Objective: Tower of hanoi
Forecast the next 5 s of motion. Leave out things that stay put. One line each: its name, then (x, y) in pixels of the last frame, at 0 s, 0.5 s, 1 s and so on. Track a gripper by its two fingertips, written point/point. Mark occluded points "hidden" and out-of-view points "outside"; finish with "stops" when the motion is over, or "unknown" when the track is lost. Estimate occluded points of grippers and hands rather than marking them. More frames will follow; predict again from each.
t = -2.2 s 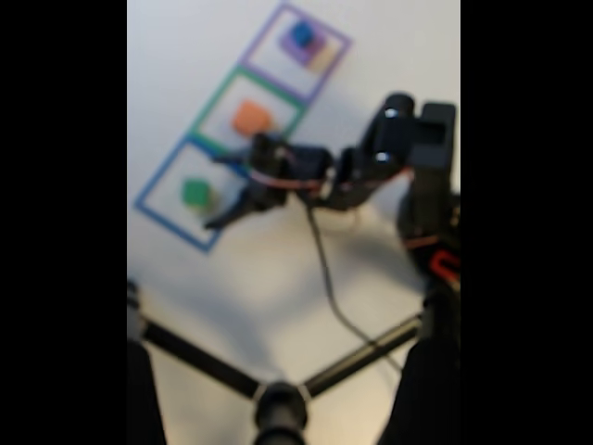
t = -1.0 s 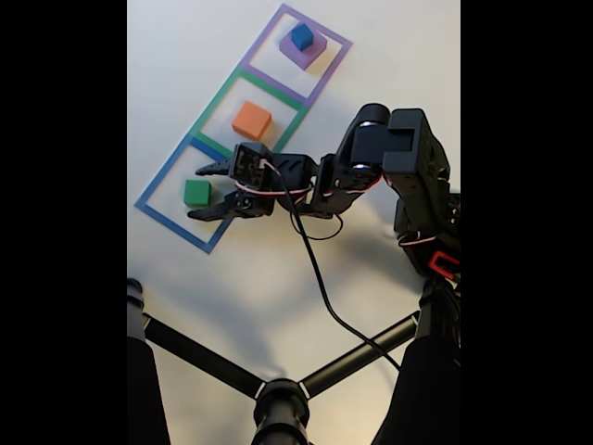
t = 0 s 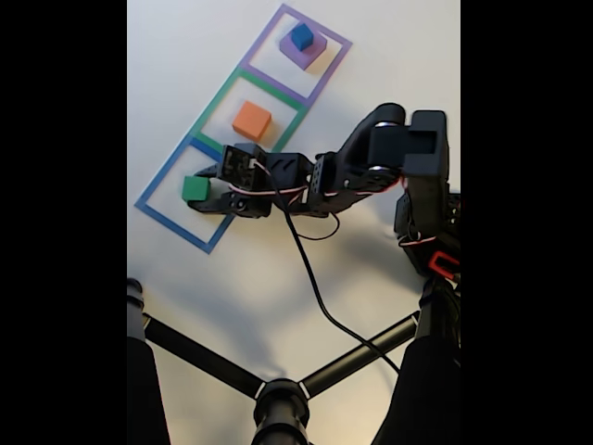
green cube: (196, 189) (219, 126) (241, 62) (317, 30) (305, 45) (274, 70) (260, 85) (258, 94) (257, 103) (254, 110) (253, 112)
black robot gripper: (195, 176)/(188, 203) (222, 116)/(210, 144) (250, 56)/(233, 85) (327, 25)/(304, 51) (315, 38)/(291, 63) (283, 61)/(261, 84) (267, 73)/(247, 97) (265, 82)/(246, 106) (263, 90)/(244, 115) (259, 97)/(242, 121) (256, 97)/(235, 127)

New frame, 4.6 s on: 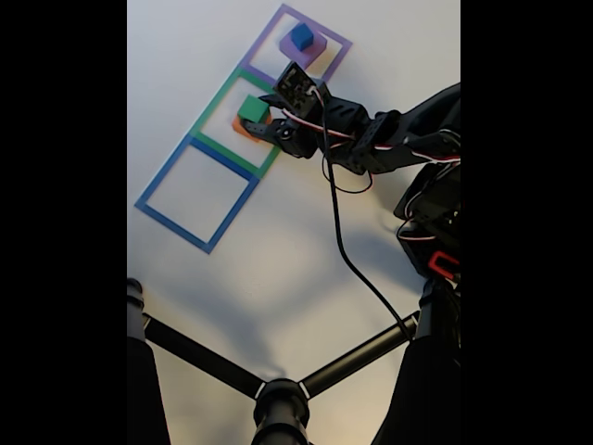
black robot gripper: (258, 98)/(241, 121) (256, 96)/(233, 128) (243, 54)/(218, 88) outside outside outside (350, 2)/(316, 5) (339, 12)/(297, 30) (330, 19)/(284, 45) (322, 22)/(280, 47) (315, 22)/(284, 41)

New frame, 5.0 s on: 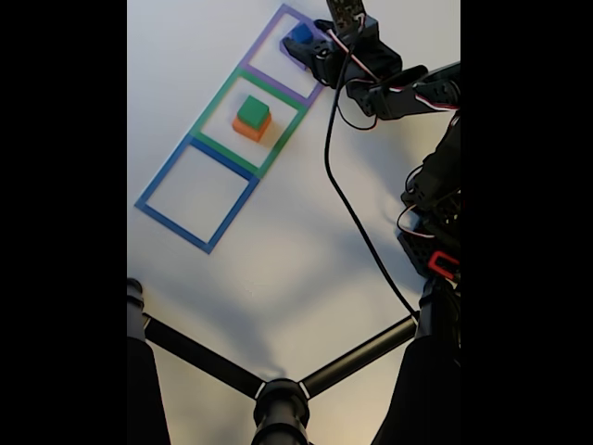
small blue cube: (302, 36) (302, 36) (305, 35) (292, 19) (280, 4) (296, 34) (291, 51) (277, 67) (265, 80) (258, 83) (258, 92)
black robot gripper: (315, 22)/(284, 41) (313, 24)/(285, 40) (312, 27)/(295, 42) (300, 13)/(283, 25) (287, 0)/(271, 9) (302, 20)/(286, 36) (300, 42)/(284, 61) (286, 57)/(269, 77) (273, 70)/(256, 89) (265, 74)/(248, 90) (265, 82)/(250, 101)

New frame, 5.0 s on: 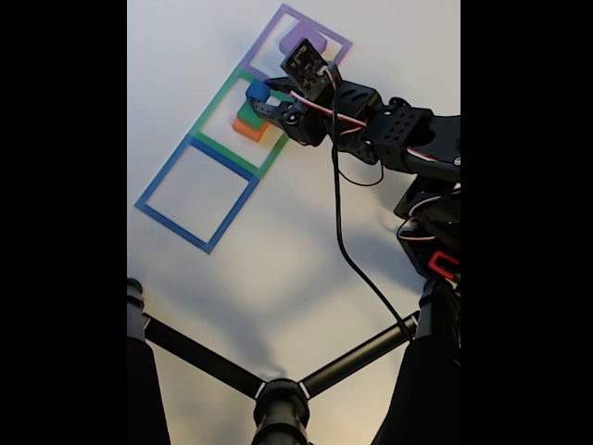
black robot gripper: (265, 82)/(250, 101) (263, 87)/(250, 108) (267, 91)/(254, 113) (256, 78)/(232, 114) (244, 19)/(226, 39) outside outside (379, 0)/(327, 24) (358, 17)/(304, 48) (344, 32)/(287, 69) (347, 33)/(288, 71)

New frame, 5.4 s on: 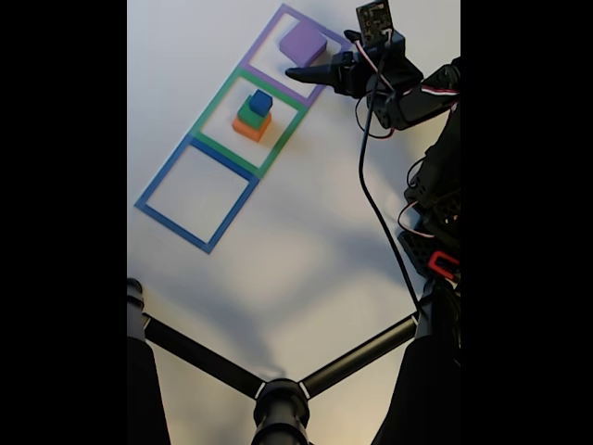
large purple block: (303, 45) (303, 45) (303, 45) (303, 44) (302, 43) (302, 43) hidden hidden (243, 61) (253, 99) (249, 136)
black robot gripper: (345, 33)/(286, 72) (330, 28)/(274, 69) (328, 32)/(276, 65) (327, 33)/(279, 62) (325, 35)/(283, 60) (322, 32)/(284, 50) (312, 9)/(276, 14) (293, 0)/(258, 1) (273, 27)/(241, 58) (276, 73)/(250, 132) (270, 106)/(249, 166)

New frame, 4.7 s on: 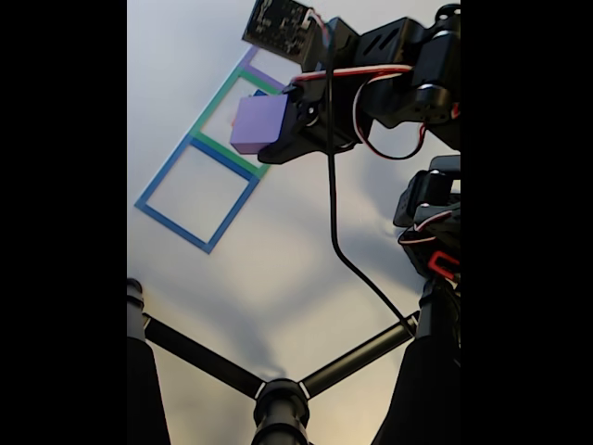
large purple block: (259, 124) (242, 143) (225, 162) (208, 181) (204, 186) (200, 191) stops
black robot gripper: (283, 93)/(259, 156) (261, 115)/(242, 172) (240, 138)/(224, 189) (219, 160)/(206, 205) (214, 165)/(202, 209) (209, 169)/(199, 213) (201, 168)/(192, 217) (191, 167)/(183, 220) (145, 142)/(137, 177) (163, 78)/(159, 92) (284, 29)/(276, 37)

